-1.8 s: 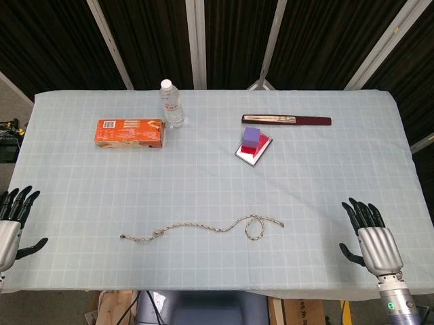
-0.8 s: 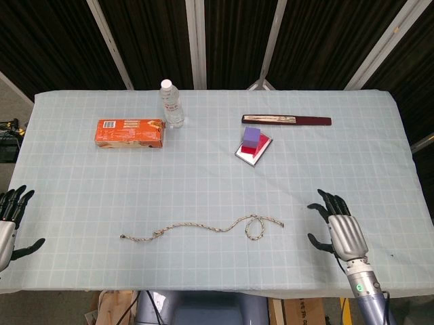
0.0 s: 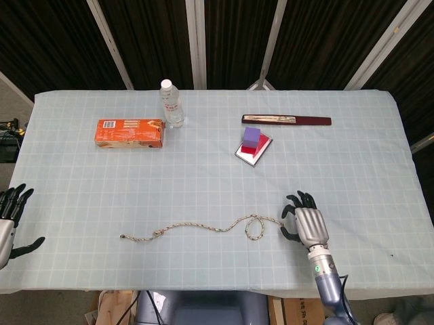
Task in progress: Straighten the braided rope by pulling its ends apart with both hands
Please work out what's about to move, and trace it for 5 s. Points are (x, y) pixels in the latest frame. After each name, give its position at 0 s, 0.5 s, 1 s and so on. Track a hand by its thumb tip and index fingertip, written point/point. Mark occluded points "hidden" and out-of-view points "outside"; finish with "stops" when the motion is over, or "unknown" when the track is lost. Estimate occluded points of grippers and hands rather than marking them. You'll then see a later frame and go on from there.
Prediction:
left robot hand: (44, 238)/(33, 189) (45, 238)/(34, 189) (46, 238)/(35, 189) (46, 237)/(36, 189) (46, 237)/(35, 188) (47, 238)/(37, 189) (69, 233)/(68, 201) (106, 233)/(106, 216) (131, 242)/(132, 227) (142, 242)/(142, 234) (143, 240)/(144, 236)
right robot hand: (282, 227)/(283, 217) (274, 225)/(276, 215) (271, 222)/(272, 215) (271, 221)/(272, 216) (271, 221)/(273, 217) (274, 220)/(275, 216) (278, 221)/(280, 217) (281, 221)/(282, 218) stops

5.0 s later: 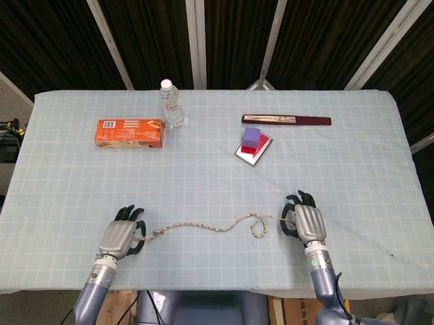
braided rope: (210, 227) (210, 227) (210, 227) (210, 227) (210, 227) (206, 223) (202, 220) (202, 219) (202, 219) (202, 219) (199, 222)
left robot hand: (143, 240)/(144, 236) (144, 241)/(144, 237) (144, 241)/(144, 238) (144, 240)/(144, 237) (135, 234)/(136, 230) (116, 221)/(118, 218) (102, 217)/(104, 214) (93, 219)/(95, 215) (89, 220)/(92, 217) (87, 221)/(89, 217) (87, 227)/(89, 216)
right robot hand: (282, 221)/(283, 217) (282, 221)/(283, 217) (281, 222)/(283, 218) (281, 223)/(283, 218) (284, 221)/(286, 217) (292, 218)/(293, 214) (303, 216)/(304, 212) (315, 215)/(316, 212) (319, 216)/(321, 213) (319, 219)/(321, 215) (317, 221)/(317, 206)

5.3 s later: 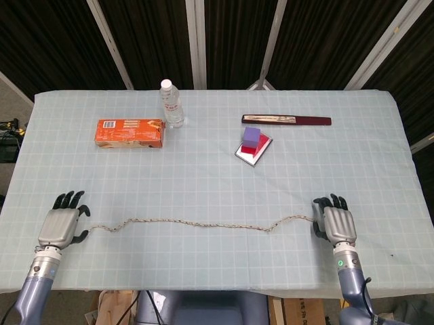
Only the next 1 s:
left robot hand: (87, 231)/(89, 215) (83, 234)/(84, 196) (56, 234)/(43, 186)
right robot hand: (315, 222)/(314, 201) (315, 223)/(316, 191) (338, 220)/(341, 184)

